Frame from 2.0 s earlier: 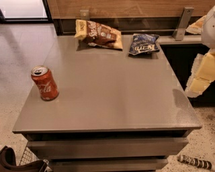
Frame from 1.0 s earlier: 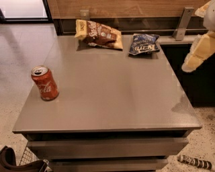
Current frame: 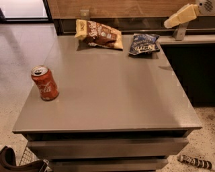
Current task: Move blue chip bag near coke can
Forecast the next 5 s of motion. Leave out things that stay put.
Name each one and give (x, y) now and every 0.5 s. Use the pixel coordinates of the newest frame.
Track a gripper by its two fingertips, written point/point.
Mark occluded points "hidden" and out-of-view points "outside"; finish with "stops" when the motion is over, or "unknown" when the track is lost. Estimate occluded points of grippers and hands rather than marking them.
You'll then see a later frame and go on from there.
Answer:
blue chip bag: (144, 44) (144, 44) (144, 44) (144, 44) (144, 44) (144, 44) (144, 44) (144, 44) (145, 43) (147, 42) (148, 40)
robot gripper with yellow fingers: (167, 26)/(165, 23) (158, 20)/(156, 18) (150, 20)/(149, 18) (145, 23)/(144, 21) (135, 28)/(134, 26) (132, 34)/(132, 31) (130, 40)/(129, 37) (133, 45)/(133, 41) (137, 47)/(138, 41) (140, 46)/(142, 40) (144, 43)/(144, 40)

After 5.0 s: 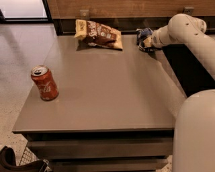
blue chip bag: (148, 40) (148, 40) (148, 40) (148, 40) (148, 40) (148, 40) (148, 40) (148, 40) (156, 32) (165, 23) (164, 18)
robot gripper with yellow fingers: (144, 43)/(144, 40) (144, 43)/(145, 40) (144, 42)/(145, 40) (144, 42)/(145, 40) (144, 42)/(145, 40) (144, 42)/(145, 40) (144, 42)/(145, 40) (145, 42)/(146, 39) (155, 35)/(156, 32) (165, 26)/(167, 22) (166, 22)/(168, 18)

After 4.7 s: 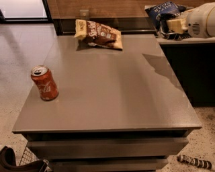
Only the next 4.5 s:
blue chip bag: (167, 20) (162, 17) (146, 29) (124, 48) (102, 68) (90, 73) (84, 77) (82, 77) (80, 87) (78, 96)
robot gripper with yellow fingers: (168, 24)/(170, 20) (165, 22)/(168, 17) (150, 34)/(153, 27) (130, 53)/(133, 45) (110, 73)/(113, 62) (97, 80)/(99, 68) (89, 83)/(92, 72) (88, 83)/(91, 72) (85, 91)/(91, 67) (83, 97)/(91, 61)

